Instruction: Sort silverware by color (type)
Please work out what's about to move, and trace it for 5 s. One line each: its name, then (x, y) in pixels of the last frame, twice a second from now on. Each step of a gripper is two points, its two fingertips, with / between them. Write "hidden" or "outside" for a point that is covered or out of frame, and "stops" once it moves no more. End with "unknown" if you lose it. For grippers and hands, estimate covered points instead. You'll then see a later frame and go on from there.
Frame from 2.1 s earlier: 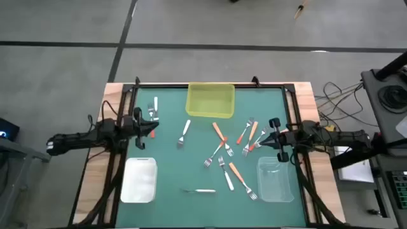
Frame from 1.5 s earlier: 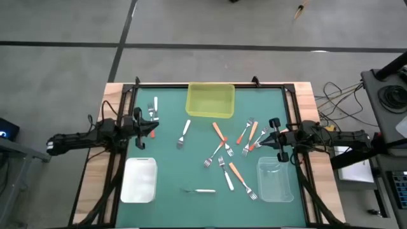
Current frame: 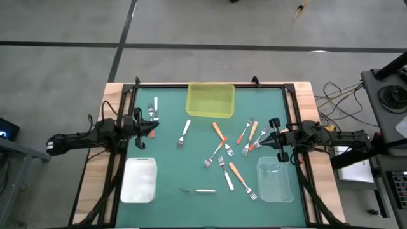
robot's left gripper: (159, 124)/(159, 124) (159, 124)/(159, 124) (159, 124)/(159, 124) (153, 118)/(153, 118) (148, 116)/(148, 116) (156, 118)/(156, 118) (160, 114)/(160, 114) (165, 120)/(165, 120) stops
robot's right gripper: (257, 146)/(257, 146) (257, 146)/(257, 146) (257, 146)/(257, 146) (256, 136)/(256, 136) (253, 126)/(253, 126) (242, 124)/(242, 124) (230, 121)/(230, 121) (225, 124)/(225, 124) (227, 129)/(227, 129) (238, 129)/(238, 129) (241, 124)/(241, 124)

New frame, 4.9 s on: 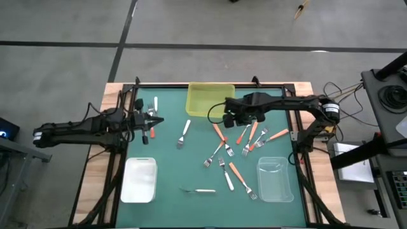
robot's right gripper: (239, 123)/(239, 123) (247, 124)/(247, 124) (252, 121)/(252, 121) (251, 122)/(251, 122) (245, 118)/(245, 118) (240, 119)/(240, 119) (237, 122)/(241, 122) (239, 123)/(245, 125) (242, 127)/(247, 128) stops

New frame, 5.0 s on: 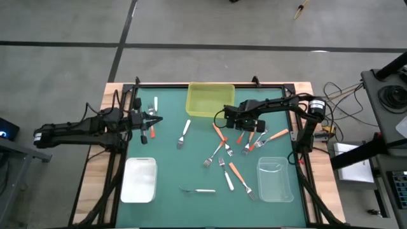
small red-handled fork: (245, 131) (243, 131) (244, 127) (243, 126) (237, 140) (246, 167) (262, 176) (273, 182) hidden hidden (273, 184)
robot's right gripper: (242, 129)/(246, 130) (242, 129)/(242, 129) (241, 126)/(242, 126) (243, 119)/(243, 119) (234, 136)/(234, 136) (241, 167)/(241, 167) (262, 177)/(262, 177) (274, 173)/(274, 173) (273, 174)/(274, 174) (273, 177)/(273, 177) (272, 180)/(272, 180)

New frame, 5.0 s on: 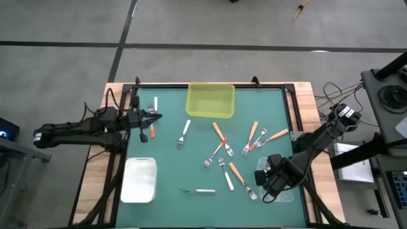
robot's right gripper: (272, 180)/(272, 180) (272, 179)/(272, 179) (271, 180)/(271, 180) (271, 181)/(271, 181) (270, 181)/(270, 181) (270, 180)/(270, 180) (270, 180)/(270, 180) (269, 181)/(270, 181) (269, 181)/(270, 181) (270, 182)/(270, 182) (250, 166)/(250, 166)

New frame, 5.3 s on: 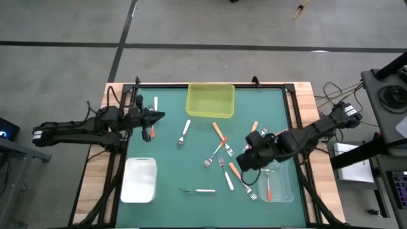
white-handled fork: (184, 134) (184, 134) (184, 134) (184, 134) (184, 134) (184, 134) (184, 134) (184, 134) (183, 135) (194, 135) (204, 143)
robot's left gripper: (166, 114)/(166, 114) (175, 122)/(175, 122) (183, 130)/(183, 130) (182, 136)/(182, 136) (185, 135)/(185, 135) (184, 130)/(186, 132) (183, 128)/(187, 131) (183, 131)/(186, 134) (185, 134)/(185, 135) (192, 132)/(193, 133) (206, 145)/(205, 146)
robot's right gripper: (244, 153)/(245, 153) (233, 134)/(234, 133) (218, 133)/(219, 132) (228, 127)/(228, 126) (235, 125)/(235, 124) (234, 126)/(234, 125) (234, 126)/(234, 125) (234, 126)/(234, 125) (234, 126)/(234, 125) (233, 127)/(234, 126) (228, 142)/(227, 141)

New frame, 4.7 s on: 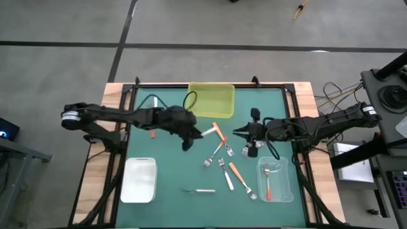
white-handled fork: (202, 135) (204, 147) (205, 154) (209, 154) (214, 153) (215, 153) (215, 149) (216, 141) (217, 137) (217, 133) (218, 130)
robot's left gripper: (203, 136)/(203, 137) (207, 148)/(206, 149) (208, 155)/(208, 156) (213, 154)/(212, 155) (217, 154)/(217, 155) (217, 154)/(216, 155) (219, 149)/(216, 152) (218, 135)/(216, 138) (215, 123)/(214, 127) (212, 128)/(212, 132) (216, 123)/(217, 130)
robot's right gripper: (232, 133)/(232, 132) (223, 147)/(223, 146) (219, 149)/(219, 147) (218, 157)/(215, 146) (218, 159)/(214, 149) (216, 153)/(216, 153) (216, 150)/(215, 149) (215, 139)/(215, 138) (221, 121)/(221, 121) (216, 125)/(217, 125) (216, 125)/(216, 124)

